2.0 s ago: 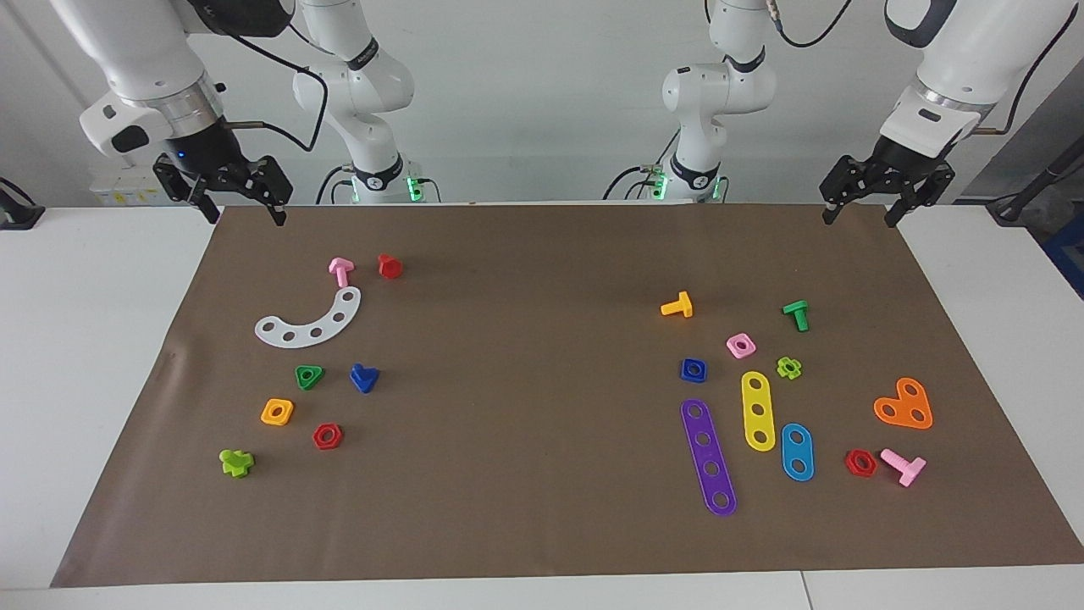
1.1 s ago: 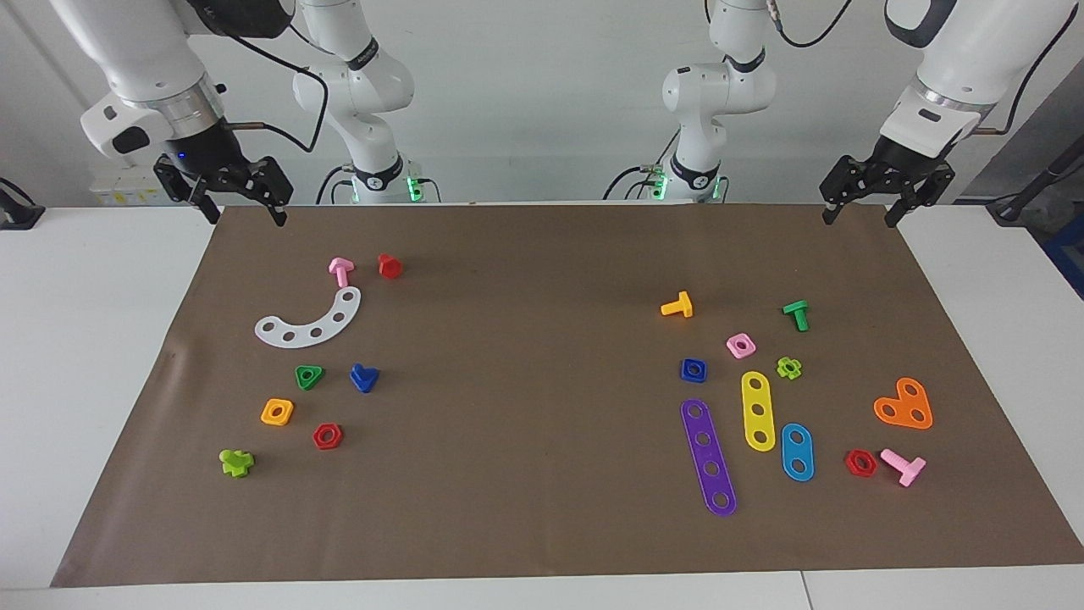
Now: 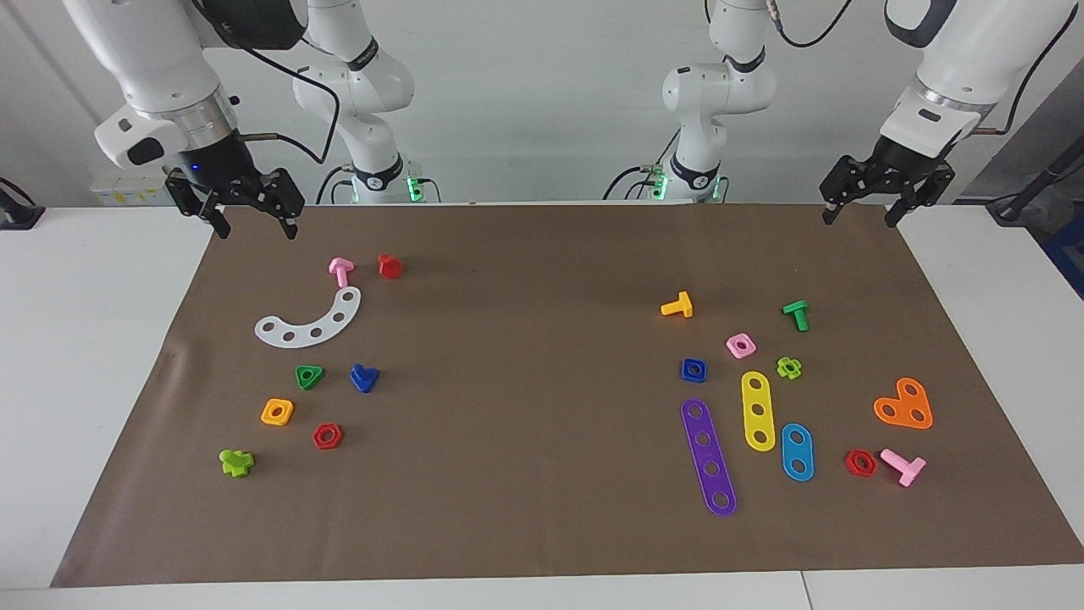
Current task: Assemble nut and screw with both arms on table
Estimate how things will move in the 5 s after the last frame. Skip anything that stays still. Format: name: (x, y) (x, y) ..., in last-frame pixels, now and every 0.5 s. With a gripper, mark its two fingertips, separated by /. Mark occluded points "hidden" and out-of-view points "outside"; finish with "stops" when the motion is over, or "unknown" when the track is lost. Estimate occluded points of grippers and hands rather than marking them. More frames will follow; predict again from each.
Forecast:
blue screw: (364, 378) (364, 378) (364, 378) (364, 378) (364, 378) (364, 378) (364, 378) (364, 378) (364, 380) (364, 379) (383, 364)
robot's right gripper: (228, 235)/(291, 236) (254, 274)/(315, 273) (292, 333)/(346, 332) (323, 371)/(374, 368) (330, 373)/(379, 368) (338, 376)/(377, 372) (346, 378)/(374, 375) (351, 378)/(370, 376) (356, 378)/(366, 377) (354, 378)/(364, 377) (388, 357)/(398, 357)

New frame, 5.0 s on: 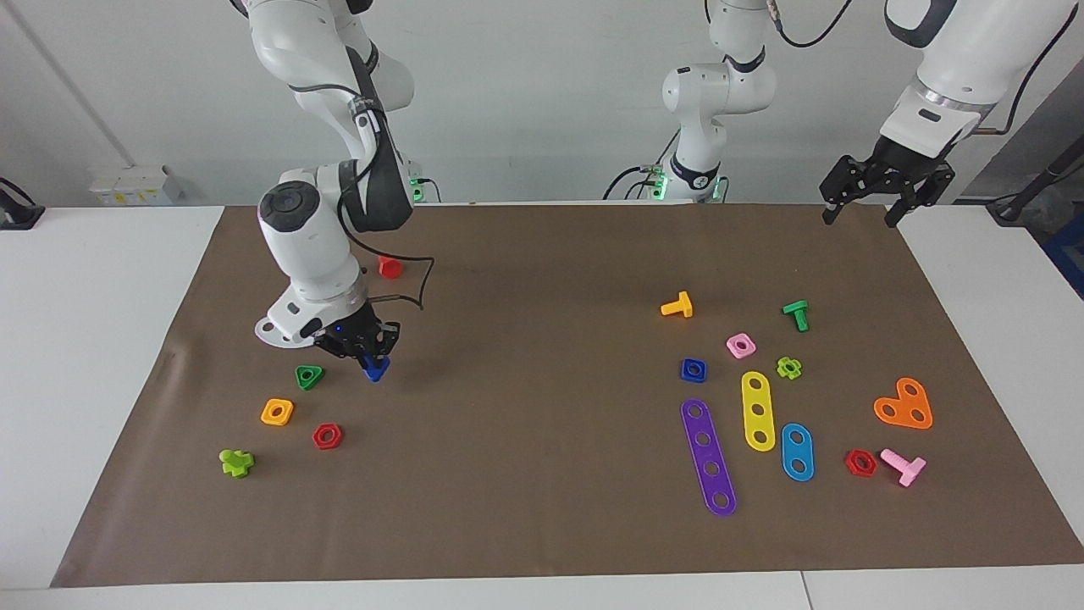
blue screw: (376, 366) (467, 339) (507, 336) (533, 347) (545, 356) stops
robot's left gripper: (832, 219)/(891, 221) (832, 219)/(891, 221) (832, 219)/(890, 221) (831, 218)/(890, 220) (831, 218)/(890, 220) (830, 218)/(889, 220) (830, 218)/(889, 220) (831, 219)/(890, 220) (830, 221)/(889, 222) (813, 245)/(871, 246) (778, 285)/(833, 287)
robot's right gripper: (383, 358)/(393, 358) (464, 334)/(474, 335) (511, 336)/(521, 338) (532, 353)/(541, 355) (544, 356)/(553, 358) (542, 357)/(551, 358) (532, 355)/(559, 359) (518, 350)/(565, 357) (446, 355)/(499, 365) (325, 342)/(383, 353) (239, 280)/(298, 287)

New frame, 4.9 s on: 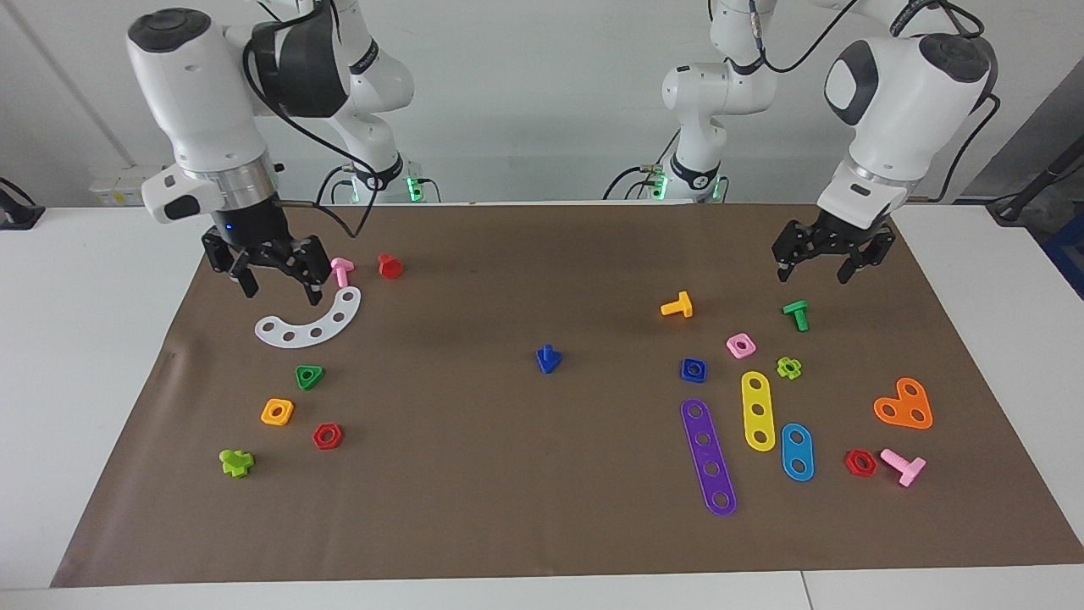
blue square nut: (693, 369) (693, 369) (693, 369) (693, 369) (693, 369) (693, 369) (693, 369) (694, 369) (692, 366) (659, 358) (593, 351)
robot's left gripper: (787, 276)/(842, 277) (740, 329)/(792, 328) (714, 355)/(761, 354) (682, 373)/(727, 375) (675, 375)/(719, 378) (674, 372)/(716, 377) (674, 370)/(714, 376) (683, 371)/(705, 375) (686, 369)/(709, 371) (649, 362)/(673, 362) (582, 355)/(606, 353)
robot's right gripper: (254, 294)/(314, 301) (199, 244)/(258, 249) (201, 244)/(260, 248) (206, 237)/(265, 240) (205, 222)/(265, 225) stops

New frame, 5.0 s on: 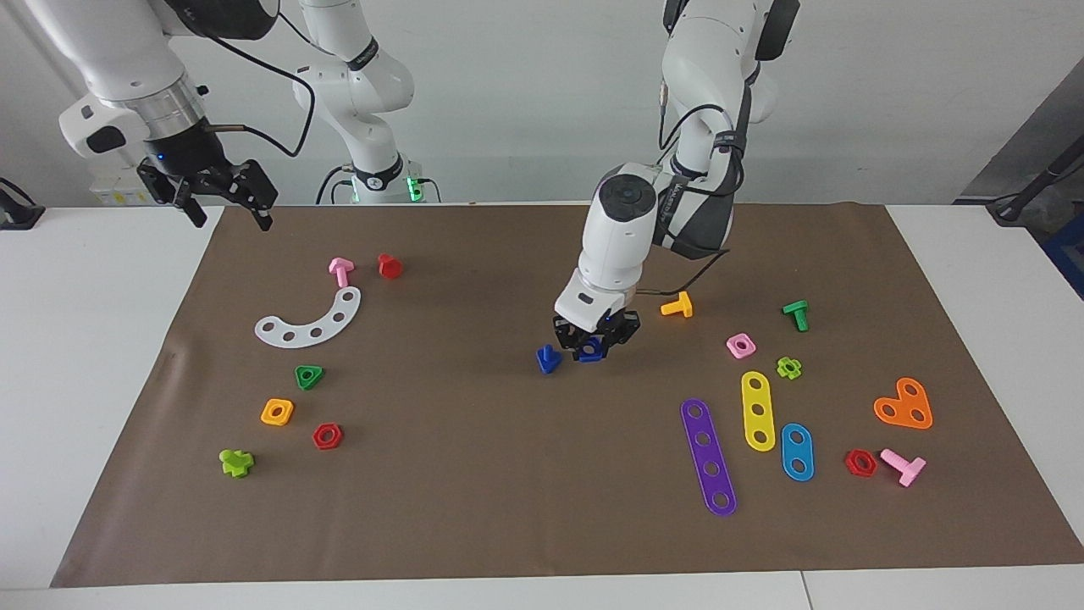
blue square nut: (589, 351) (563, 351) (554, 349) (552, 347) (550, 346) (549, 356) stops
robot's left gripper: (579, 355)/(603, 353) (552, 356)/(575, 354) (542, 357)/(566, 355) (540, 352)/(562, 351) (538, 352)/(561, 351) (531, 352)/(569, 350) (529, 351)/(572, 349) (539, 351)/(584, 348) (617, 320)/(667, 319) (683, 307)/(734, 304) (775, 269)/(828, 265)

